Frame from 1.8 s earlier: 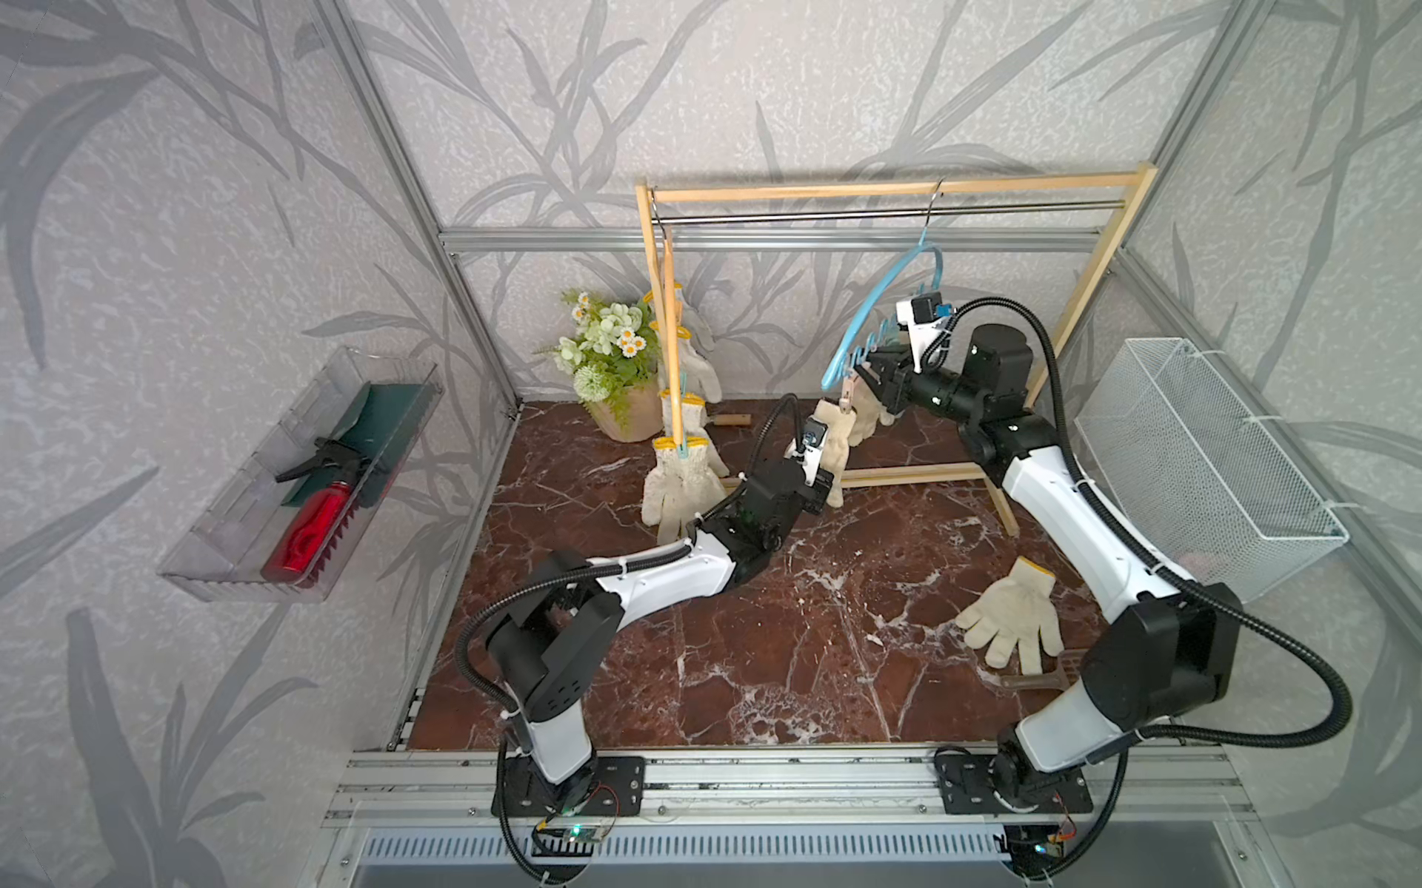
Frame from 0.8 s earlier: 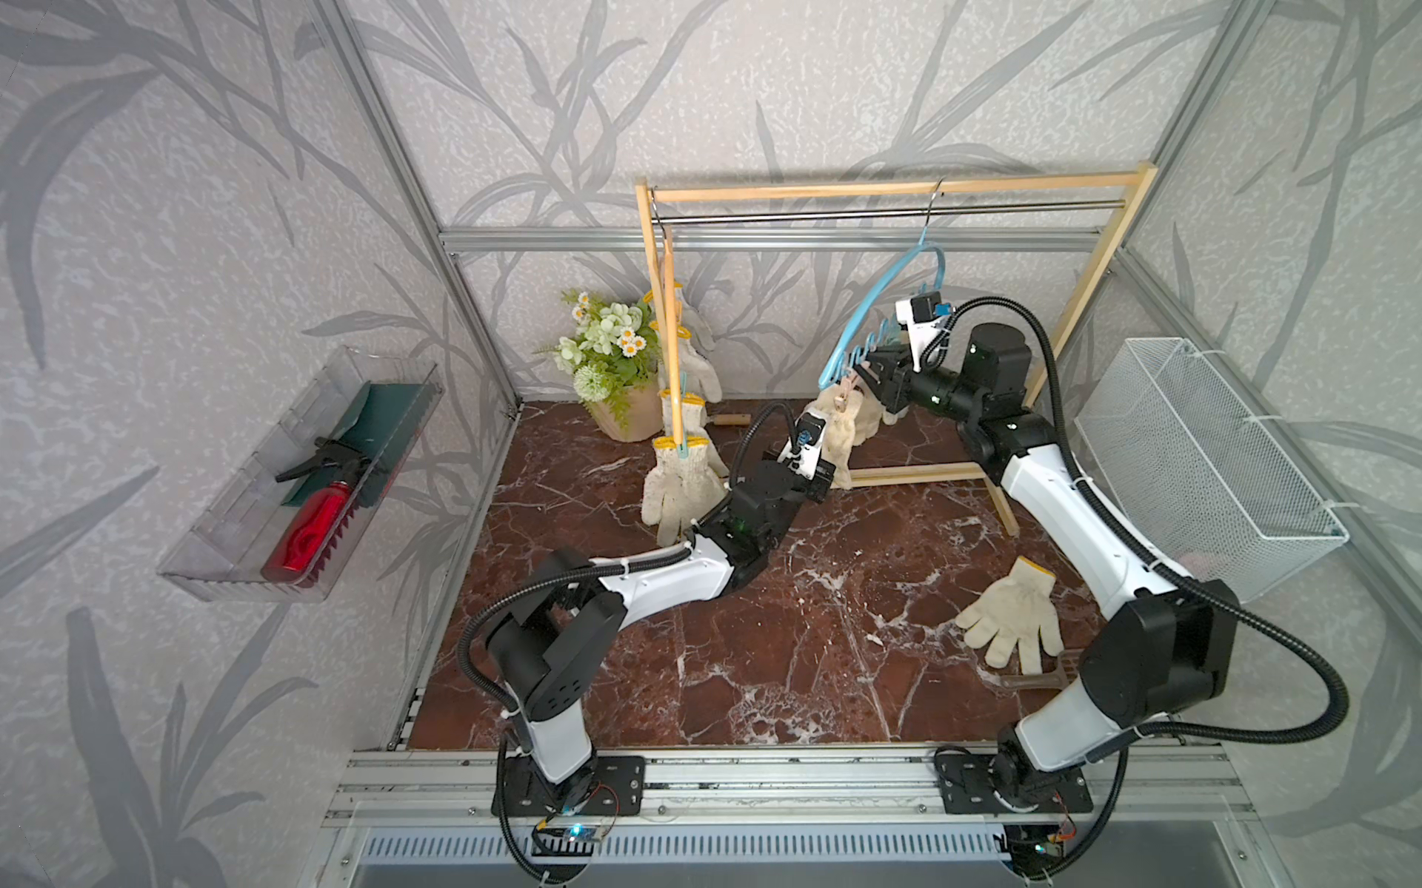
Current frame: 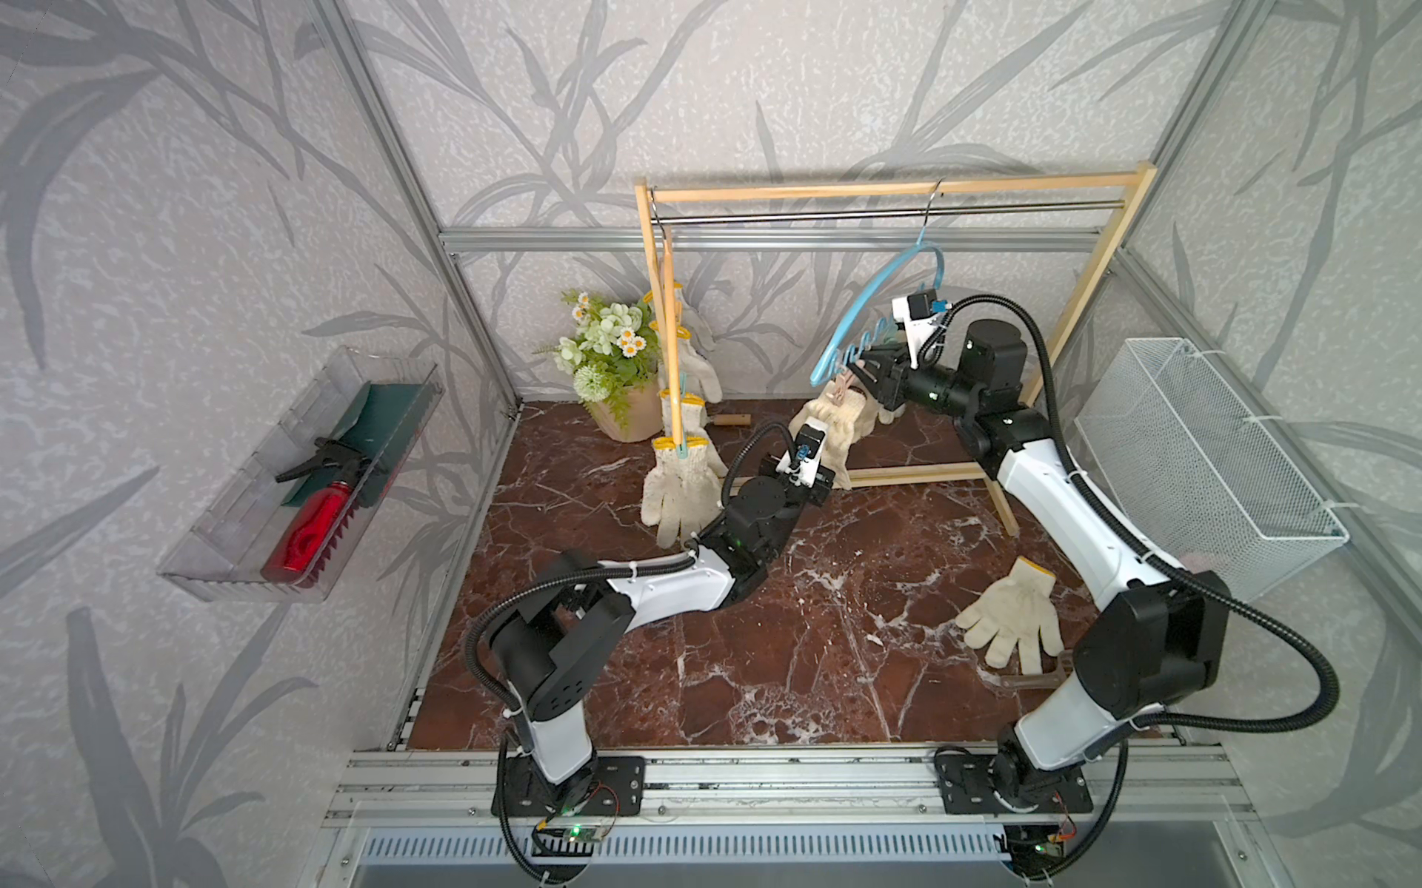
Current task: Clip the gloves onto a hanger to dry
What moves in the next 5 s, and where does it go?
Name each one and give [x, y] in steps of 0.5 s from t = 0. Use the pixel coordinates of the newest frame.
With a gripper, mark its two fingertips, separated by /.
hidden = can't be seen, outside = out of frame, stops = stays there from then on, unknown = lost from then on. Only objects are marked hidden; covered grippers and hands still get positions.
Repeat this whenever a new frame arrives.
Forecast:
robot's right gripper: [843, 358]/[850, 354] [842, 359]/[847, 356] [842, 358]/[848, 355] [844, 357]/[849, 354] [842, 357]/[847, 354] [841, 357]/[846, 355] [841, 358]/[845, 356] [841, 358]/[845, 356] [839, 356]/[854, 349] [859, 372]/[879, 361] [857, 373]/[876, 360]

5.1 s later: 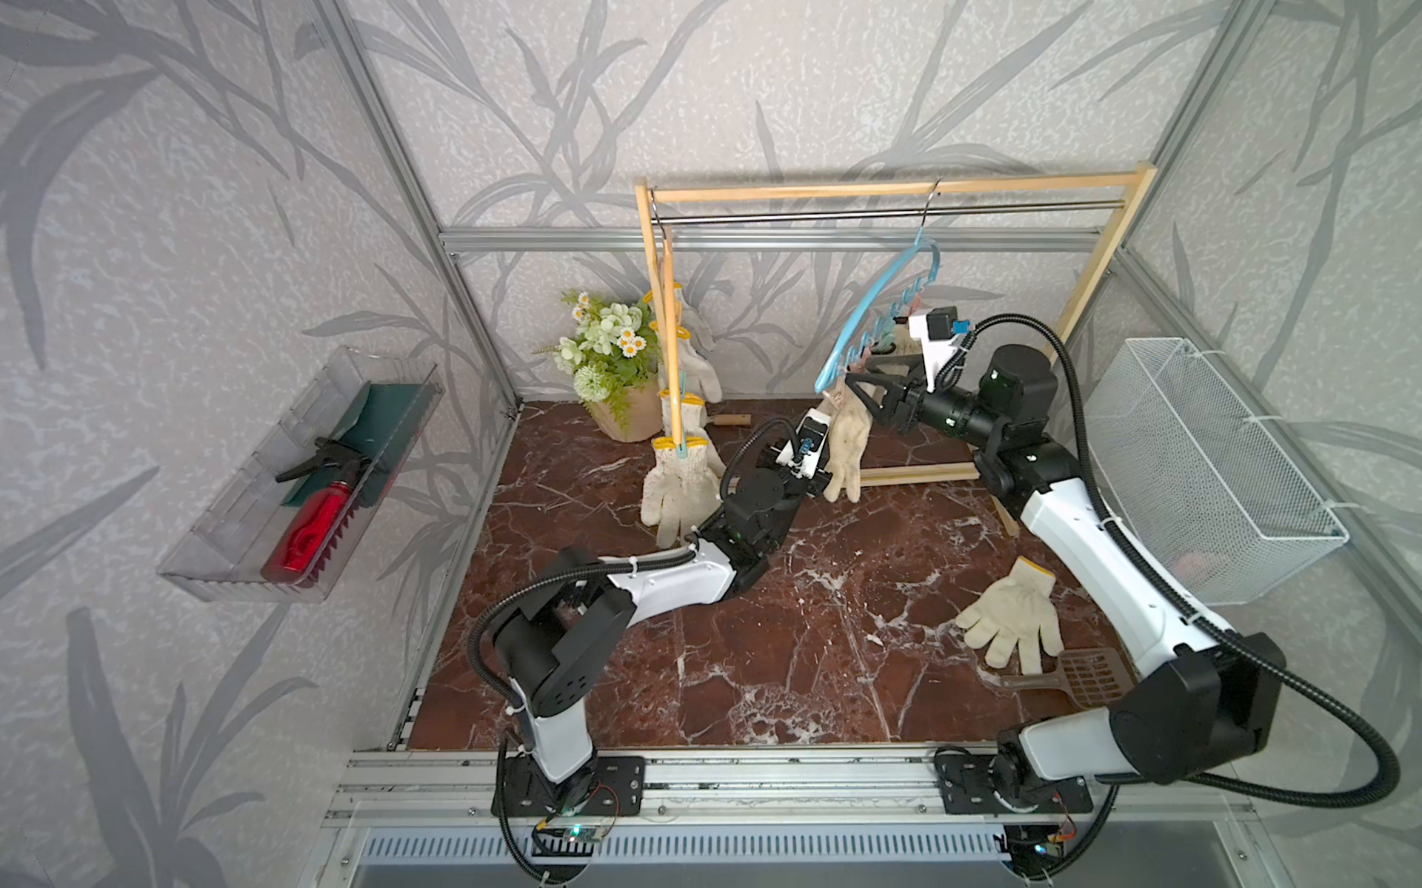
cream work glove: [844, 444] [880, 409] [874, 422] [851, 418] stops
white glove with yellow cuff: [1013, 615] [1013, 615] [1013, 615] [1013, 615] [1013, 615] [1013, 615] [1013, 615] [1013, 615] [1013, 616] [1011, 619] [923, 615]
robot's left gripper: [812, 415]/[830, 424] [797, 421]/[820, 433] [786, 411]/[811, 424] [782, 412]/[807, 425] [780, 412]/[805, 424] [780, 412]/[805, 425] [786, 438]/[810, 449] [879, 551]/[898, 566] [961, 583]/[981, 606] [978, 625]/[982, 631] [876, 620]/[876, 620]
robot's right gripper: [845, 378]/[862, 365] [825, 384]/[840, 369] [804, 406]/[820, 386] [811, 406]/[824, 389] [822, 398]/[835, 383] [826, 393]/[835, 382] stops

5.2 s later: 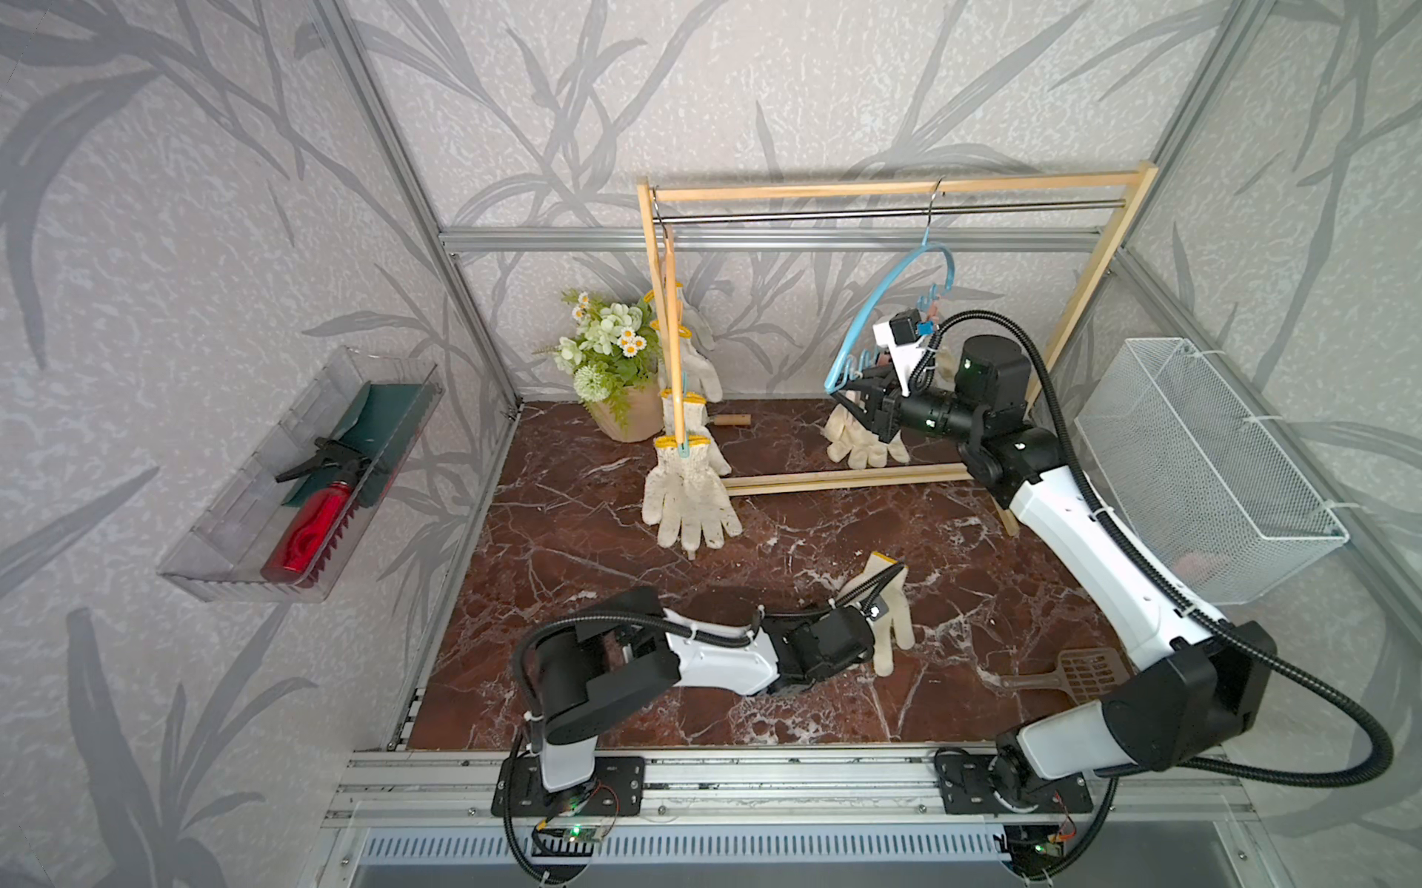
white glove with yellow cuff: [871, 613] [851, 619] [850, 619] [846, 617] [825, 596] [822, 533] [822, 477] [825, 467] [829, 456] stops
robot's left gripper: [833, 624]/[833, 624] [837, 571]/[853, 584] [858, 580]/[877, 593] [856, 590]/[865, 596] [832, 573]/[832, 573] [834, 512]/[834, 512] [827, 469]/[828, 469] [828, 460]/[828, 460] [834, 445]/[835, 445] [834, 448]/[834, 448] [815, 454]/[843, 468]

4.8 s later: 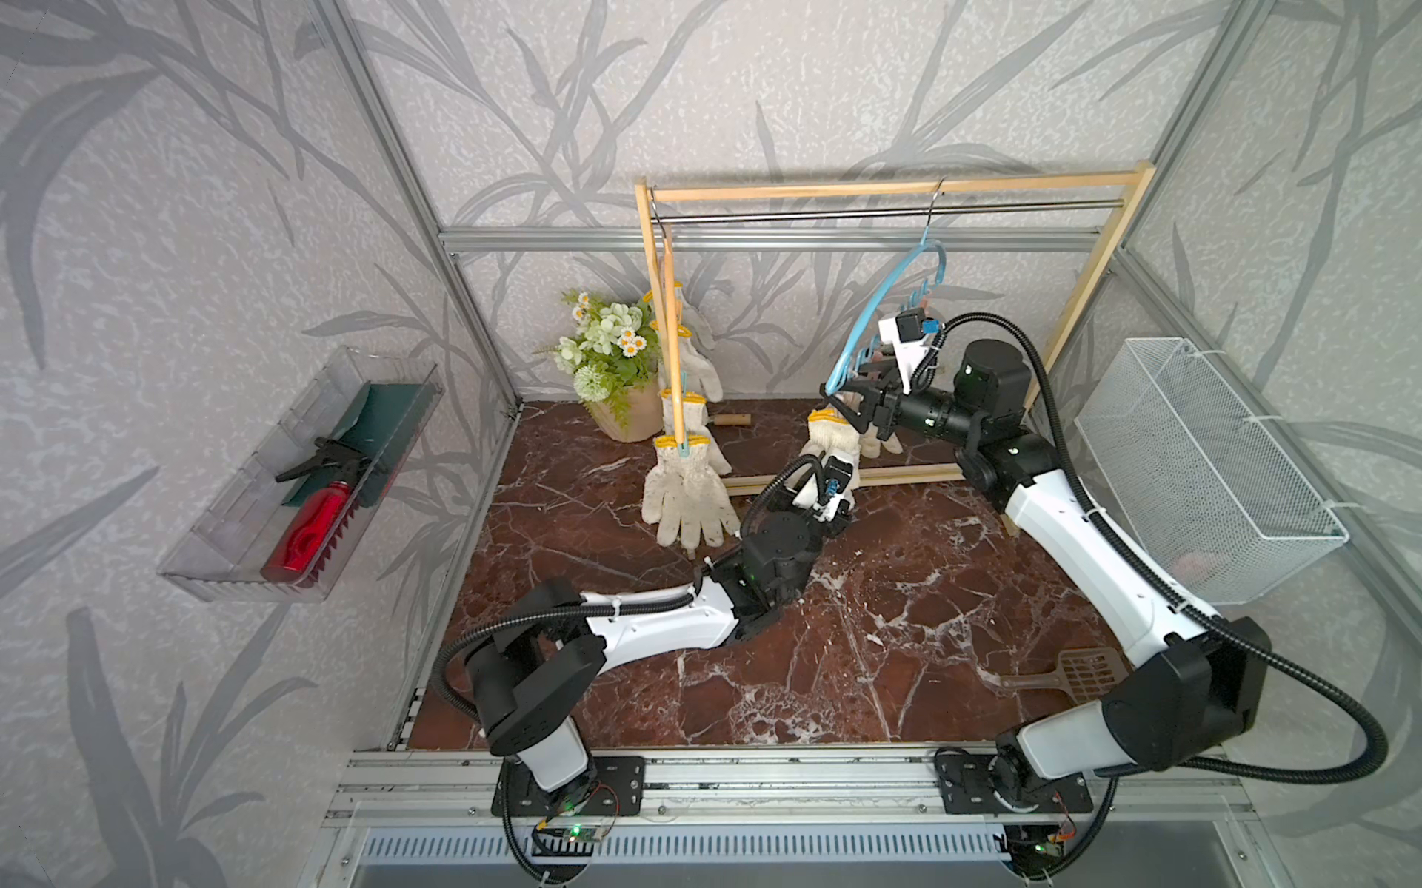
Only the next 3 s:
cream work glove: [858, 415] [869, 424] [871, 411] [867, 419] [891, 424] [878, 420] [886, 428]
white glove with yellow cuff: [827, 462] [851, 451] [869, 448] [891, 448] [929, 448] stops
blue clip hanger: [886, 317] [900, 320] [911, 324] [920, 324] [938, 324] stops
robot's left gripper: [827, 454]/[834, 457] [794, 458]/[838, 479] [706, 509]/[759, 526] [567, 531]/[629, 525] [524, 531]/[578, 519] [547, 534]/[600, 522] [547, 522]/[600, 510]
robot's right gripper: [821, 388]/[837, 374] [831, 409]/[852, 393] [881, 469]/[922, 456] [906, 503]/[961, 500] [917, 486]/[972, 482] [925, 487]/[982, 484] [909, 537]/[960, 530]

